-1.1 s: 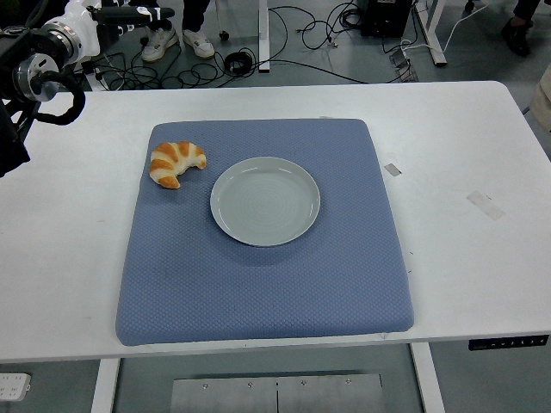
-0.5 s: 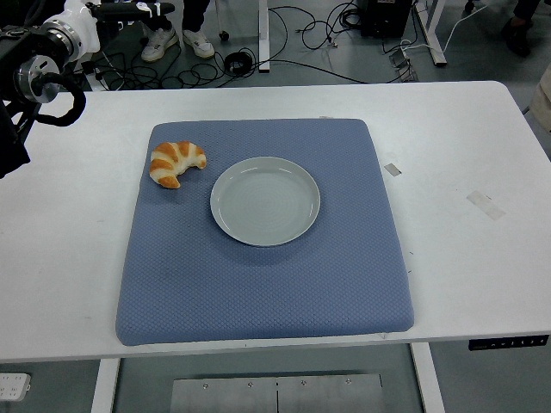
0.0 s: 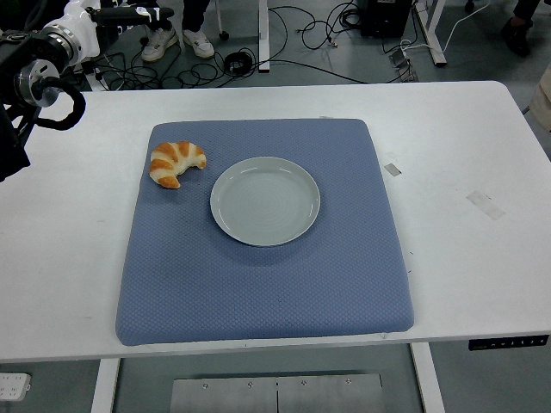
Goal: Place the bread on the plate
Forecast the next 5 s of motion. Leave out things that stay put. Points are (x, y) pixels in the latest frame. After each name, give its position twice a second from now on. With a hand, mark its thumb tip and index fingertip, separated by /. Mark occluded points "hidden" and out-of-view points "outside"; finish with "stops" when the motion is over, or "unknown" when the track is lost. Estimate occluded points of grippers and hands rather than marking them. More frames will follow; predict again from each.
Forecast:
croissant: (176, 163) (176, 163) (176, 163) (176, 163) (176, 163) (176, 163) (176, 163) (176, 163) (177, 164) (179, 163) (199, 151)
five-fingered robot hand: (173, 12)/(170, 25) (173, 15)/(170, 25) (174, 16)/(169, 22) (184, 28)/(172, 7) (190, 96)/(188, 41) (182, 132)/(188, 83) (181, 151)/(191, 111) (189, 163)/(200, 134) (191, 165)/(201, 144) (193, 161)/(203, 145) (213, 147)/(222, 133)

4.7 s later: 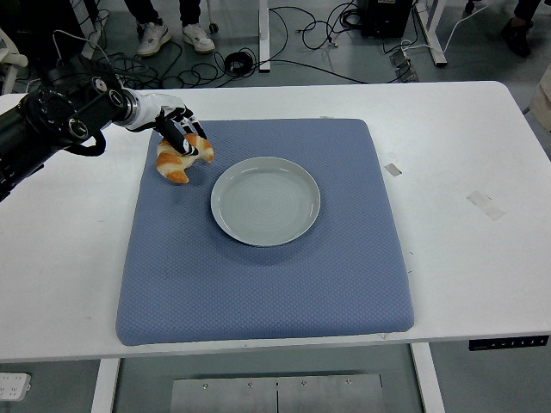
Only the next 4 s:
croissant: (183, 157) (210, 147) (237, 143) (260, 160) (263, 174) (259, 190) (262, 198) stops
five-fingered robot hand: (197, 153)/(206, 139) (224, 144)/(233, 128) (251, 140)/(261, 125) (275, 157)/(287, 143) (277, 171)/(291, 158) (274, 187)/(288, 172) (272, 193)/(288, 171) (279, 185)/(298, 153) (298, 149)/(312, 111)

